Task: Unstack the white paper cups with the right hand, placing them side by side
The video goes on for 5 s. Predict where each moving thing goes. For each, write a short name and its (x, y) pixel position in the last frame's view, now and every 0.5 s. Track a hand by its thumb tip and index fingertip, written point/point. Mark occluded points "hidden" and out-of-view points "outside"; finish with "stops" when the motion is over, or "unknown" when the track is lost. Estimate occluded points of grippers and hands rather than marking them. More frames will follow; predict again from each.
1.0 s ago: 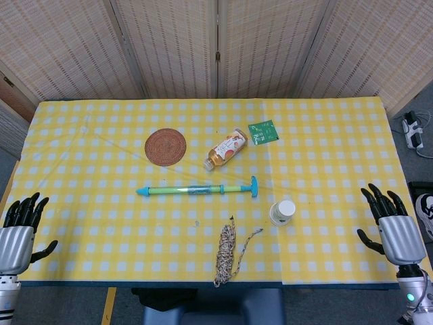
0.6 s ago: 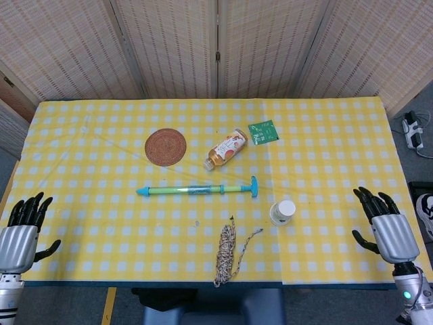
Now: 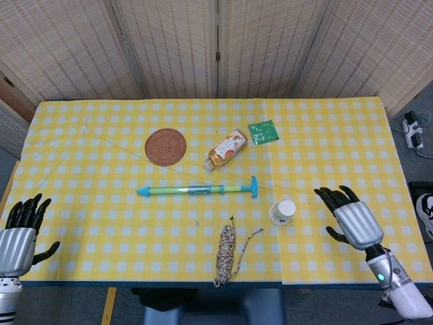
white paper cup: (282, 213) (282, 213) (282, 213) (282, 212) (281, 211) (279, 201) (262, 209) (257, 211) stops
right robot hand: (327, 227)/(315, 190) (298, 225)/(281, 194) (290, 219)/(276, 197) (289, 217)/(276, 198) (290, 215)/(278, 197) (289, 210)/(276, 190) (271, 215)/(257, 197) (263, 217)/(249, 201) (262, 218)/(248, 203) (264, 217)/(249, 199) (278, 211)/(263, 186)

